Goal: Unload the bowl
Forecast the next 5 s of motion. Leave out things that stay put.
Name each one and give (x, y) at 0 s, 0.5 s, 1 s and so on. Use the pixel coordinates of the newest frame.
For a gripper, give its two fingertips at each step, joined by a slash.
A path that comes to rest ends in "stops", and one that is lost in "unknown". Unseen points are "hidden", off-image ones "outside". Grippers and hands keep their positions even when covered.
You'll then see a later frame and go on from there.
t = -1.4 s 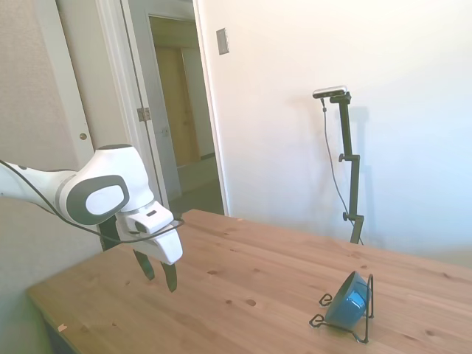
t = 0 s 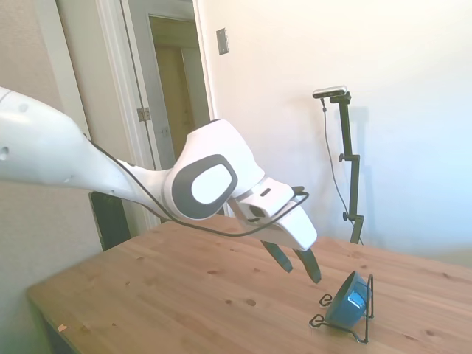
blue bowl: (347, 301) (347, 301) (347, 301) (347, 301) (347, 301) (348, 301) (346, 296) (345, 286) (302, 264) (252, 259) (240, 265)
gripper: (318, 280)/(292, 270) (351, 286)/(324, 276) (360, 303)/(334, 291) (370, 306)/(343, 295) (375, 302)/(348, 292) (365, 300)/(351, 296) (362, 300)/(360, 299) (360, 292)/(360, 292) (322, 259)/(322, 259) (263, 261)/(263, 261) (252, 270)/(252, 270)

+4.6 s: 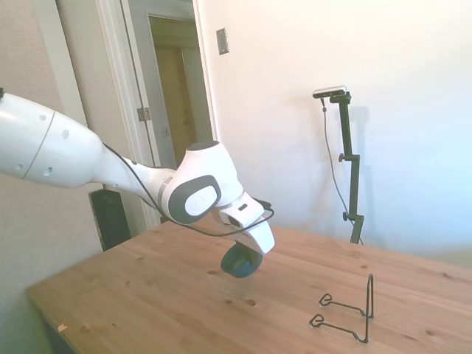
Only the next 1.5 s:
blue bowl: (242, 260) (240, 266) (243, 271) (245, 274)
gripper: (256, 263)/(256, 263) (253, 273)/(253, 273) (258, 280)/(258, 280) (267, 283)/(261, 279)

